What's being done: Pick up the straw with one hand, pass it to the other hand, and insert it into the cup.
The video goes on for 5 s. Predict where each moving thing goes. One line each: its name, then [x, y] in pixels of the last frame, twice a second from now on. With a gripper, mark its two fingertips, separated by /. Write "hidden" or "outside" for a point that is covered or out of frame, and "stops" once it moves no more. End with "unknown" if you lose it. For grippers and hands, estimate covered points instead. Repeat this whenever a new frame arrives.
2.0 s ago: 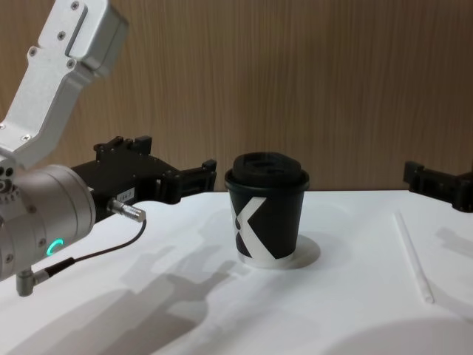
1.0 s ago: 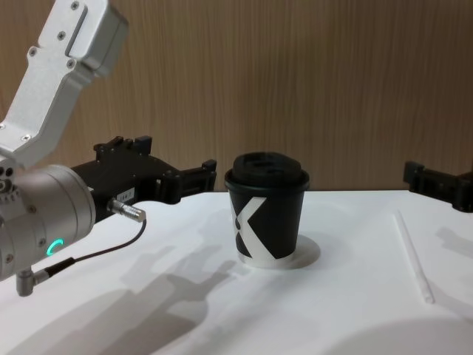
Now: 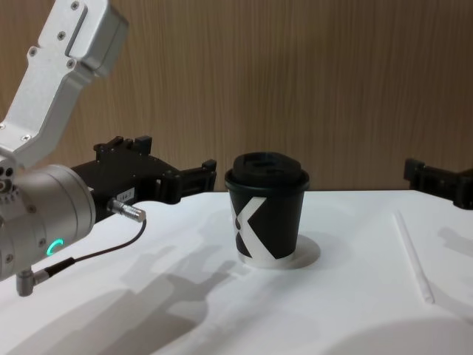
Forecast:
white straw: [414, 257] [414, 257] [414, 257] [414, 257] [414, 257] [414, 257] [414, 257] [414, 257] [416, 256] [403, 252] [407, 225]
right gripper: [409, 170]/[472, 162] [393, 194]/[463, 182] [376, 216]/[446, 201] [373, 229]/[441, 214] [379, 237]/[448, 223] [385, 245]/[454, 232] [394, 253]/[455, 242] [404, 261]/[451, 253] [413, 266]/[441, 262] [420, 267]/[430, 265] [424, 240]/[432, 238]

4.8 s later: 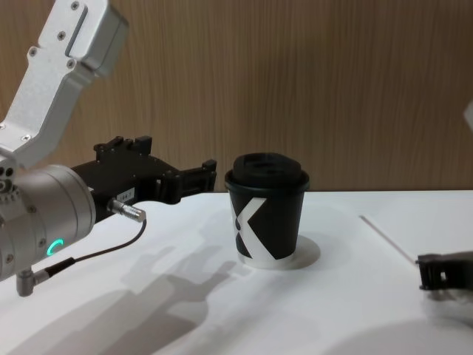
white straw: [404, 251] [413, 185] [407, 107] [389, 35] [360, 2] [329, 0] [307, 1] stops
left gripper: [146, 145]/[211, 175] [146, 145]/[211, 175] [146, 145]/[211, 175] [146, 145]/[211, 175] [146, 145]/[211, 175] [146, 145]/[211, 175] [146, 145]/[211, 175] [150, 110]/[217, 131] [159, 65]/[227, 78] [181, 1]/[247, 1] outside
right gripper: [421, 266]/[429, 264] [429, 201]/[436, 199] [424, 126]/[431, 123] [406, 54]/[412, 50] [372, 12]/[378, 10] [339, 4]/[345, 3] [317, 15]/[323, 11] [318, 18]/[324, 15] [319, 22]/[325, 18] stops

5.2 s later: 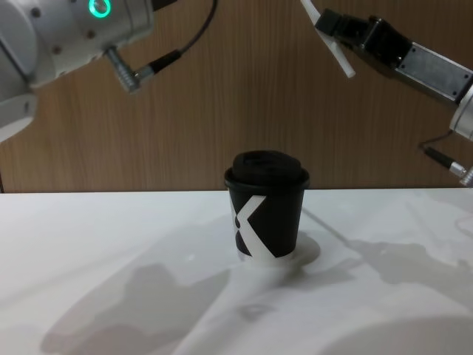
white straw: [308, 4] [308, 4] [308, 4] [308, 4] [308, 4] [308, 5] [309, 5] [309, 5] [309, 7] [300, 14] [281, 25]
right gripper: [319, 22]/[325, 18] [319, 22]/[325, 18] [319, 22]/[325, 18] [319, 22]/[325, 18] [319, 22]/[325, 18] [319, 22]/[325, 18] [319, 22]/[325, 18] [319, 22]/[325, 18] [322, 24]/[320, 16] [328, 29]/[309, 10] [332, 33]/[305, 7]

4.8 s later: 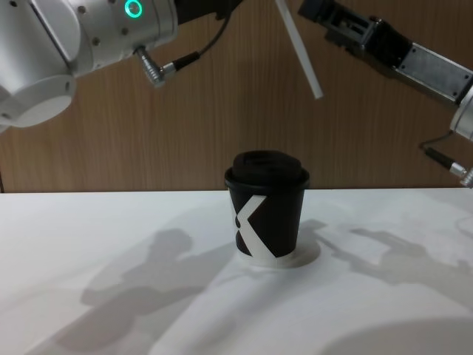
white straw: [287, 21] [271, 33] [265, 50] [262, 68] [265, 73] [269, 80] [269, 84] [271, 96] [273, 111] [278, 124] [282, 129]
left gripper: outside outside [257, 0]/[265, 0] [262, 4]/[270, 4] [268, 11]/[276, 11] [275, 20]/[283, 21] [276, 26]/[284, 26] [273, 39]/[291, 39] [271, 54]/[301, 54] [265, 66]/[308, 65] [259, 70]/[310, 68]
right gripper: [330, 32]/[305, 6] [333, 35]/[305, 7] [333, 39]/[305, 10] [334, 40]/[306, 11] stops

